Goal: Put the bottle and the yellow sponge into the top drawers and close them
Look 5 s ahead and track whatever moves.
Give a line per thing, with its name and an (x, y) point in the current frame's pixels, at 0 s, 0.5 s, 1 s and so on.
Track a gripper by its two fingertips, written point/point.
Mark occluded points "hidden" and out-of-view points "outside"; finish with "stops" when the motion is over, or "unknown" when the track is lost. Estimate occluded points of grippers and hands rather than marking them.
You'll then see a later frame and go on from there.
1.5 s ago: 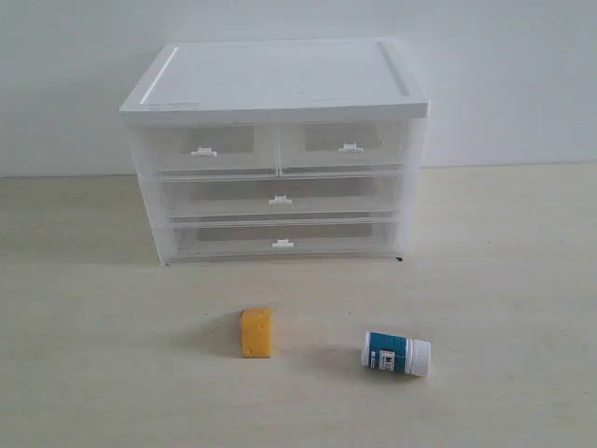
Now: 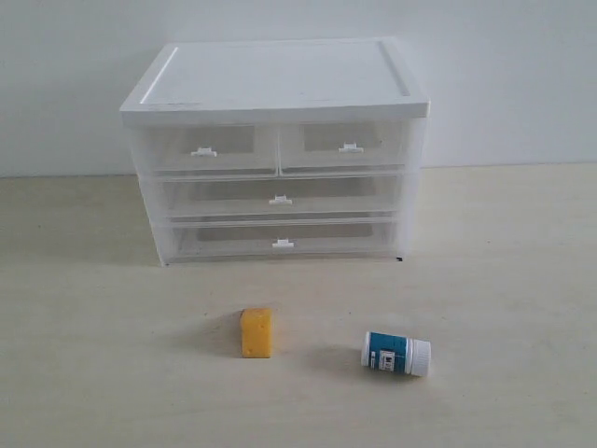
robot's left gripper: outside (91, 202)/(92, 199) (101, 194)/(102, 192) (107, 156)/(108, 153) (171, 149)/(173, 147) (177, 138)/(179, 136) (180, 136)/(187, 124) (186, 162)/(204, 134) (192, 169)/(210, 142) (193, 165)/(211, 138) (194, 164)/(211, 138)
robot's right gripper: outside outside outside (431, 77)/(431, 77) (356, 161)/(359, 188) (351, 160)/(355, 187) (350, 161)/(355, 187) (360, 137)/(365, 163) (362, 134)/(368, 161) (360, 132)/(365, 159) (329, 139)/(334, 165)

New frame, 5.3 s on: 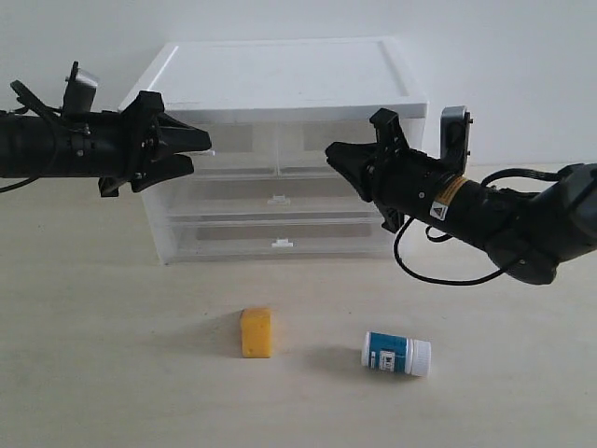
white bottle with teal label: (396, 355) (396, 355) (396, 355) (396, 355) (396, 355) (396, 355) (395, 356) (365, 343) (321, 238) (353, 106) (367, 115)
small clear plastic drawer: (344, 147) (351, 161) (356, 174) (354, 181) stops
robot's right gripper: (330, 152)/(330, 153) (335, 187)/(335, 187) (326, 195)/(333, 210) (295, 249)/(313, 268) (318, 333)/(347, 332) (361, 326)/(392, 306) (374, 369)/(403, 345) (357, 384)/(374, 368) (296, 248)/(308, 237) (345, 68)/(371, 76) (344, 124)/(369, 129)

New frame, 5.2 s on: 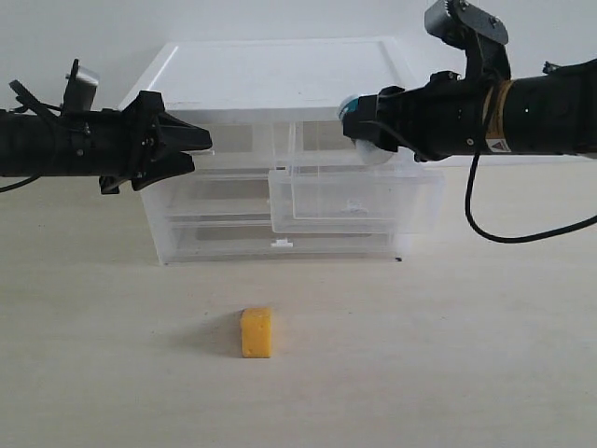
white bottle with teal label: (368, 130) hidden hidden hidden (349, 153) (342, 137) stops
small clear plastic drawer: (354, 181) (354, 181) (353, 175) (353, 166) (351, 157) (344, 147) stops
robot's left gripper: (195, 162)/(213, 137) (195, 162)/(213, 138) (195, 162)/(213, 138) (195, 162)/(213, 138) (196, 160)/(214, 136) (196, 159)/(214, 136) (191, 173)/(214, 156) (196, 154)/(212, 125) (207, 175)/(220, 144) (212, 160)/(217, 148) (219, 163)/(220, 158)
robot's right gripper: (342, 125)/(374, 130) (299, 123)/(326, 137) (363, 218)/(363, 218) (385, 191)/(385, 191) (372, 152)/(372, 152) (358, 124)/(358, 124) (355, 125)/(355, 125) (348, 125)/(349, 125) (345, 130)/(345, 130) (346, 131)/(346, 131) (354, 129)/(354, 129)

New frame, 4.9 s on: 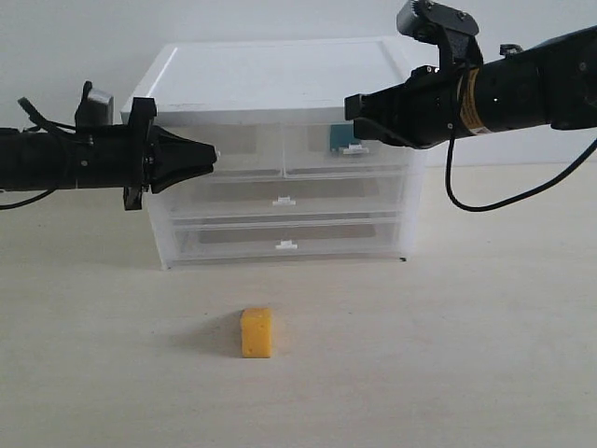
small clear plastic drawer: (213, 152) (212, 154) (210, 153) (203, 165) (196, 179) (193, 189) (192, 195) (189, 201) stops
robot's left gripper: (218, 160)/(219, 155) (218, 165)/(220, 160) (217, 164)/(219, 159) (213, 176)/(214, 171) (203, 210)/(204, 205) (201, 228)/(202, 223) (200, 258)/(212, 222) (185, 326)/(210, 302) (181, 387)/(213, 385) (182, 392)/(216, 390) (159, 386)/(193, 383)
robot's right gripper: (353, 129)/(353, 129) (345, 128)/(356, 130) (337, 137)/(337, 137) (331, 132)/(331, 132) (327, 127)/(327, 127) (327, 127)/(327, 127) (326, 128)/(326, 128) (327, 129)/(327, 129) (328, 130)/(328, 130) (330, 134)/(330, 134) (333, 122)/(333, 122)

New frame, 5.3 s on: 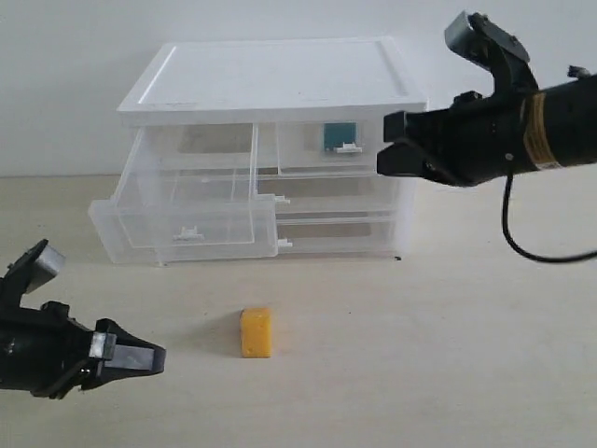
yellow sponge: (256, 333) (256, 333) (255, 334) (254, 334) (254, 333) (255, 332) (260, 343) (264, 301) (182, 142) (186, 157) (198, 202)
robot's left gripper: (135, 371)/(169, 365) (81, 337)/(119, 330) (52, 343)/(96, 334) (53, 343)/(97, 333) (60, 342)/(102, 332) (61, 341)/(103, 332) (61, 341)/(103, 332) (61, 341)/(103, 332) (61, 341)/(103, 332) (61, 341)/(103, 331) (92, 325)/(123, 315)
robot's right gripper: (376, 165)/(376, 165) (294, 304)/(312, 299) (253, 319)/(295, 314) (223, 326)/(266, 318) (225, 324)/(268, 316) (239, 332)/(270, 325) (247, 351)/(275, 341) (271, 328)/(300, 317) (171, 128)/(206, 123) (177, 155)/(211, 147) (219, 106)/(246, 98)

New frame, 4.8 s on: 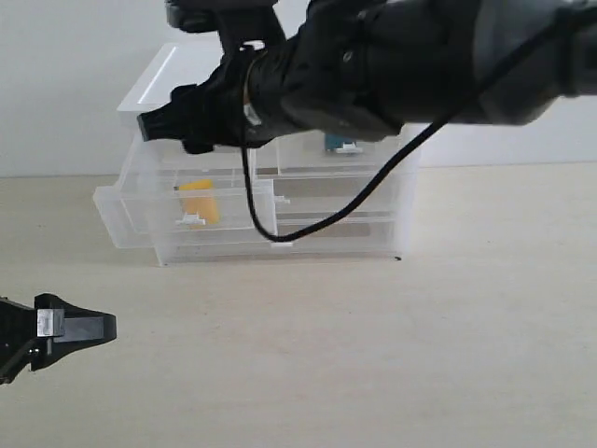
yellow sponge: (198, 202) (198, 202) (198, 202) (190, 179) (198, 157) (201, 152) (204, 147) stops
small clear plastic drawer: (190, 191) (190, 191) (190, 191) (188, 172) (197, 157) (201, 154) (205, 152) stops
robot's left gripper: (75, 340)/(114, 329) (111, 302)/(116, 301) (123, 229)/(125, 228) (140, 176)/(142, 175) (181, 162)/(182, 161) (188, 139)/(189, 138) (191, 158)/(192, 156) (150, 166)/(151, 164) (129, 303)/(130, 303) (112, 346)/(112, 348) (72, 314)/(73, 319)
robot's right gripper: (181, 125)/(234, 113) (239, 225)/(239, 225) (251, 253)/(251, 253) (237, 153)/(238, 153) (232, 180)/(232, 180) (243, 148)/(243, 148) (253, 151)/(254, 151) (272, 168)/(272, 168) (331, 232)/(331, 232) (361, 260)/(361, 259) (361, 260)/(361, 259)

